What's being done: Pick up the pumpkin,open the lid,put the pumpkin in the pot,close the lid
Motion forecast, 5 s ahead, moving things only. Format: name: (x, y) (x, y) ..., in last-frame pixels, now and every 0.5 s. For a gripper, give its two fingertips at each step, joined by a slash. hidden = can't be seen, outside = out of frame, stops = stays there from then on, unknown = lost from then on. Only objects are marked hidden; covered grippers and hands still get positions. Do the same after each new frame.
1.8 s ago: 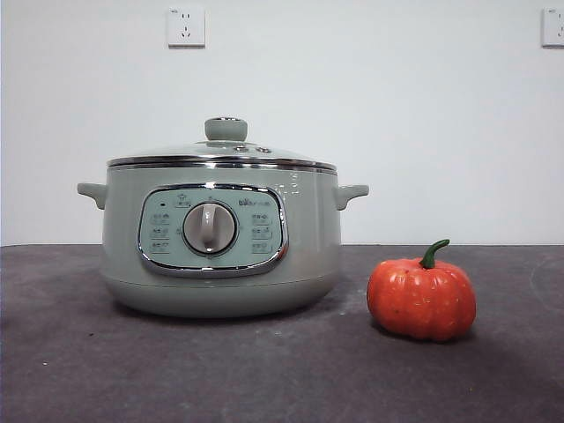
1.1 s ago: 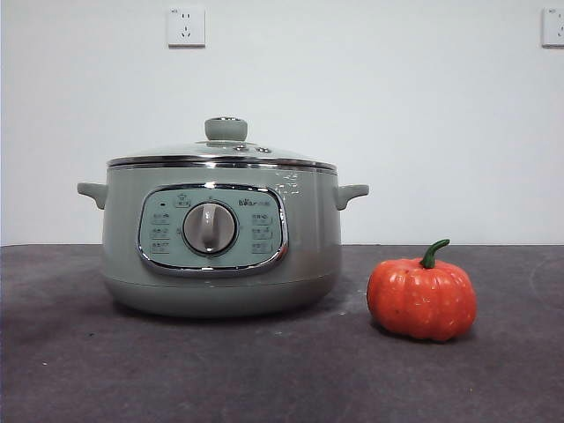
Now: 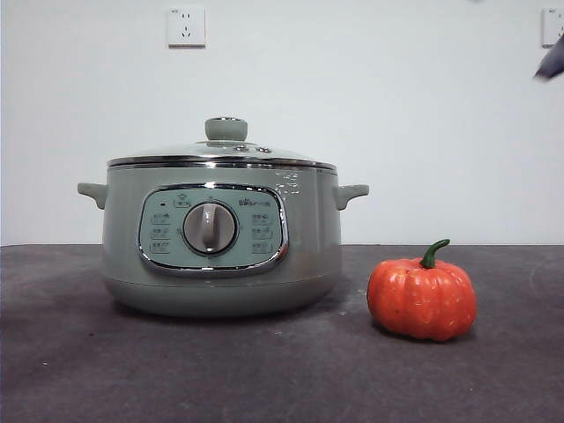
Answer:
orange pumpkin: (421, 295) (421, 295) (421, 295) (424, 238) (429, 150) hidden hidden hidden hidden (347, 58) (251, 159)
glass pot lid with knob: (222, 148) (222, 148) (222, 148) (222, 148) (222, 148) (222, 148) (222, 148) (222, 148) (180, 94) (109, 15) hidden
left gripper: outside outside outside outside outside (194, 114)/(247, 89) (205, 141)/(251, 131) (209, 138)/(248, 132) outside outside outside
right gripper: (476, 0)/(538, 78) (417, 175)/(487, 204) (380, 293)/(455, 289) (384, 242)/(462, 239) (389, 147)/(471, 149) outside outside outside outside (308, 45)/(383, 71) (217, 160)/(280, 170)

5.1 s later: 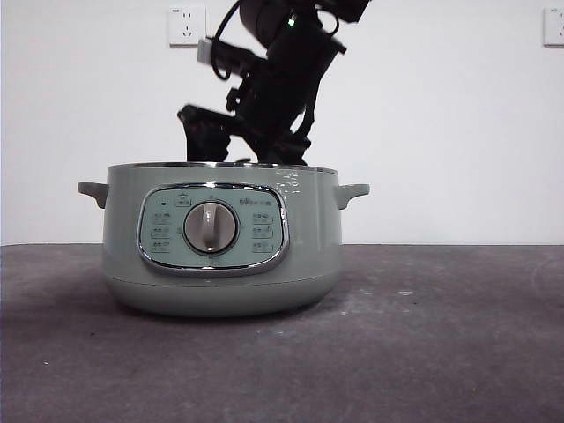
glass pot lid with knob: hidden hidden (85, 1) (146, 39) (209, 108) (215, 140) (220, 146) stops
left gripper: outside outside outside outside (194, 85)/(235, 76) (203, 125)/(242, 118) (208, 134)/(247, 129) (209, 136)/(248, 130) (202, 131)/(246, 121) (190, 119)/(245, 99) outside
right gripper: (198, 199)/(259, 203) (188, 220)/(268, 224) (263, 12)/(337, 25) outside outside outside outside outside outside outside outside

